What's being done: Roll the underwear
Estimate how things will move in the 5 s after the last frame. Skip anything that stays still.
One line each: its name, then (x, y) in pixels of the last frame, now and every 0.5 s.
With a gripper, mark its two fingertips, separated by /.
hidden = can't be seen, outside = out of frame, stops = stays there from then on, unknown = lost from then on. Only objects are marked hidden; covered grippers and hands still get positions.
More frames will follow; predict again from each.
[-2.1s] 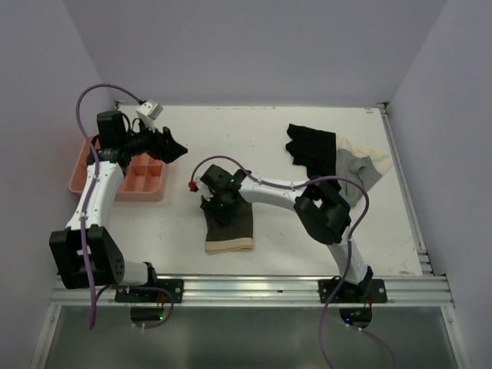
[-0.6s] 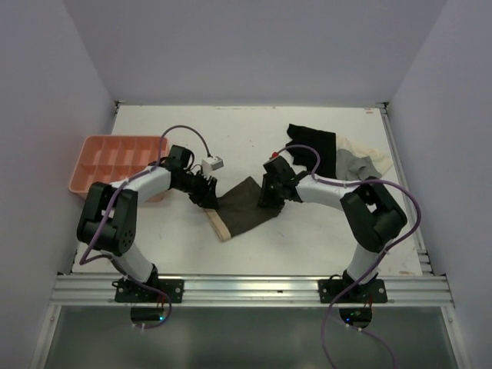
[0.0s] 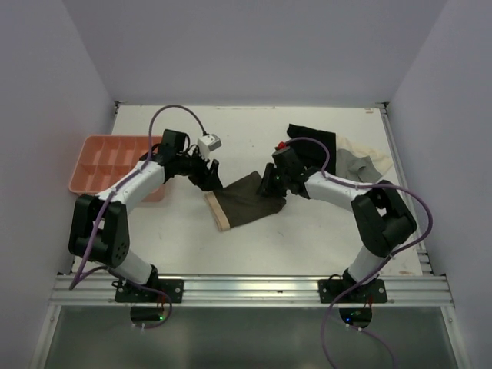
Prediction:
dark olive underwear with beige waistband: (244, 201) (243, 204) (240, 204) (239, 203) (236, 203) (233, 202) (231, 201) (231, 200) (230, 200) (229, 202) (228, 195)
robot's left gripper: (212, 177)/(222, 186) (202, 186)/(210, 192) (206, 189)/(212, 193) (212, 191)/(214, 192) (209, 197)/(209, 197) (209, 197)/(209, 197) (214, 205)/(214, 205) (213, 203)/(213, 203) (206, 200)/(206, 200) (206, 201)/(206, 201) (203, 199)/(203, 199)
robot's right gripper: (257, 192)/(262, 193) (223, 195)/(227, 196) (219, 199)/(221, 200) (219, 199)/(221, 200) (222, 200)/(225, 201) (232, 204)/(235, 205) (228, 209)/(230, 210) (237, 207)/(241, 209) (227, 217)/(229, 219) (219, 216)/(220, 217) (225, 213)/(226, 214)

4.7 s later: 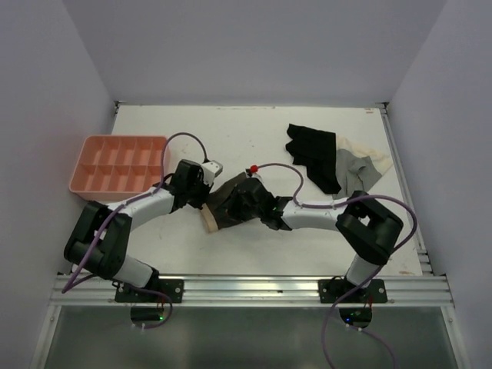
dark olive underwear with beige waistband: (230, 204) (227, 187) (233, 188) (239, 187) (244, 186) stops
robot's left gripper: (204, 199)/(204, 199) (205, 200)/(205, 200) (208, 199)/(208, 199) (216, 196)/(216, 196) (228, 200)/(228, 200) (229, 197)/(229, 197) (226, 200)/(226, 200) (228, 203)/(228, 203) (233, 200)/(233, 200) (231, 202)/(231, 202) (227, 203)/(228, 205)
robot's right gripper: (216, 210)/(218, 211) (236, 194)/(238, 195) (221, 201)/(223, 202) (219, 212)/(220, 213) (223, 212)/(225, 213) (232, 204)/(233, 205) (231, 208)/(232, 208) (231, 208)/(232, 208) (250, 200)/(255, 203) (261, 179)/(268, 184) (256, 170)/(263, 175)

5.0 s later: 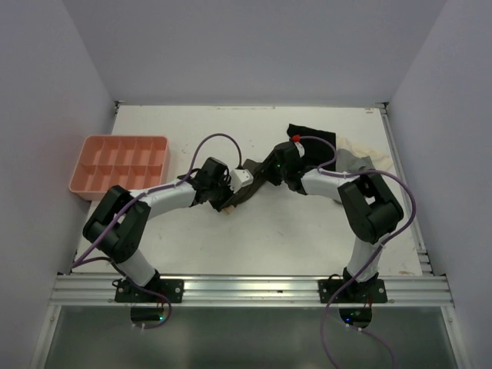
robot's left gripper: (227, 203)/(228, 205) (226, 203)/(228, 206) (225, 201)/(230, 209) (222, 199)/(228, 209) (221, 199)/(228, 209) (221, 198)/(228, 209) (217, 200)/(225, 215) (221, 192)/(222, 193) (222, 195)/(222, 195) (224, 205)/(224, 205) (224, 208)/(224, 208)
robot's right gripper: (256, 169)/(263, 174) (254, 172)/(260, 177) (252, 166)/(257, 171) (254, 169)/(255, 170) (259, 169)/(259, 169) (263, 176)/(263, 176) (261, 176)/(261, 176) (261, 176)/(261, 176) (260, 176)/(260, 176) (264, 172)/(270, 175) (253, 165)/(253, 165)

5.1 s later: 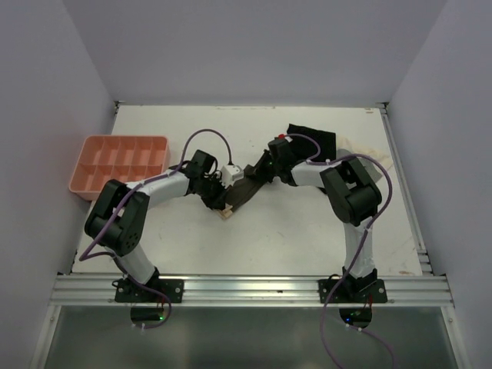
dark olive underwear with beige waistband: (244, 189) (244, 188) (242, 189) (237, 194) (240, 202) (245, 205) stops
robot's left gripper: (224, 208)/(224, 208) (227, 210)/(227, 211) (214, 159)/(231, 179) (180, 135)/(201, 146) (188, 151)/(204, 162) (199, 166)/(212, 173) (225, 180)/(232, 184) (243, 207)/(243, 207) (248, 191)/(248, 191) (257, 185)/(257, 185) (257, 184)/(259, 184)
robot's right gripper: (249, 174)/(249, 174) (247, 171)/(247, 171) (243, 165)/(246, 166) (212, 188)/(215, 189) (223, 216)/(225, 216) (232, 208)/(235, 208) (237, 225)/(238, 225) (239, 228)/(241, 228) (242, 224)/(243, 225) (244, 213)/(245, 213) (242, 218)/(242, 218)

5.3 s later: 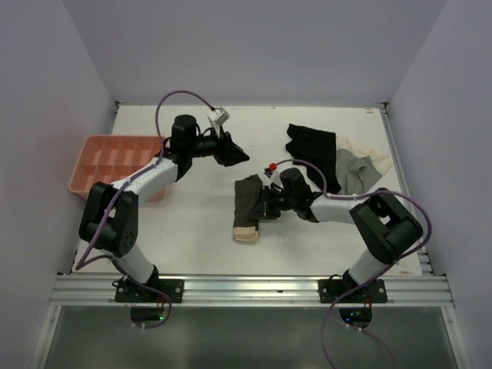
dark olive underwear with beige waistband: (247, 208) (245, 208) (244, 209) (244, 209) (245, 210) (242, 209) (243, 205) (241, 206) (238, 206) (235, 206) (232, 204)
robot's left gripper: (243, 151)/(249, 158) (226, 197)/(226, 214) (233, 231)/(225, 247) (239, 232)/(233, 241) (237, 238)/(237, 238) (237, 237)/(237, 237) (237, 228)/(237, 228) (237, 229)/(237, 229) (235, 231)/(235, 231) (232, 228)/(232, 228) (215, 178)/(215, 183)
robot's right gripper: (247, 217)/(248, 217) (245, 223)/(246, 223) (242, 224)/(243, 224) (242, 224)/(243, 224) (243, 221)/(249, 222) (266, 209)/(280, 202) (263, 228)/(275, 217) (250, 244)/(258, 226) (238, 245)/(243, 224) (233, 232)/(234, 230) (230, 229)/(231, 226)

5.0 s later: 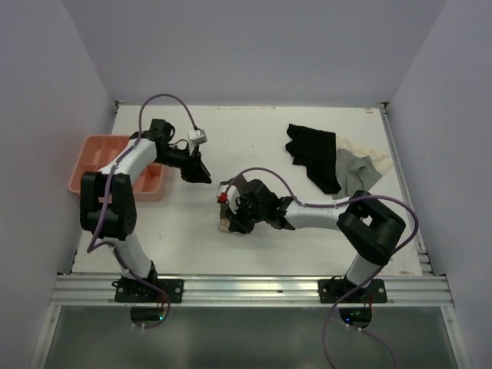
dark olive underwear with beige waistband: (232, 204) (226, 200) (225, 200) (225, 200) (225, 199) (226, 199) (232, 199) (231, 204) (227, 211) (226, 211) (220, 210)
robot's left gripper: (211, 176)/(212, 181) (196, 204)/(197, 217) (207, 218)/(205, 232) (214, 214)/(210, 227) (215, 214)/(214, 217) (215, 217)/(215, 217) (223, 218)/(223, 218) (224, 230)/(224, 230) (220, 236)/(220, 236) (220, 236)/(220, 236) (213, 225)/(212, 227)
robot's right gripper: (230, 228)/(231, 226) (222, 220)/(223, 219) (219, 218)/(220, 218) (218, 217)/(219, 217) (218, 216)/(218, 217) (228, 199)/(234, 200) (252, 193)/(256, 190) (239, 234)/(244, 222) (229, 244)/(232, 230) (223, 239)/(225, 230) (215, 232)/(215, 231)

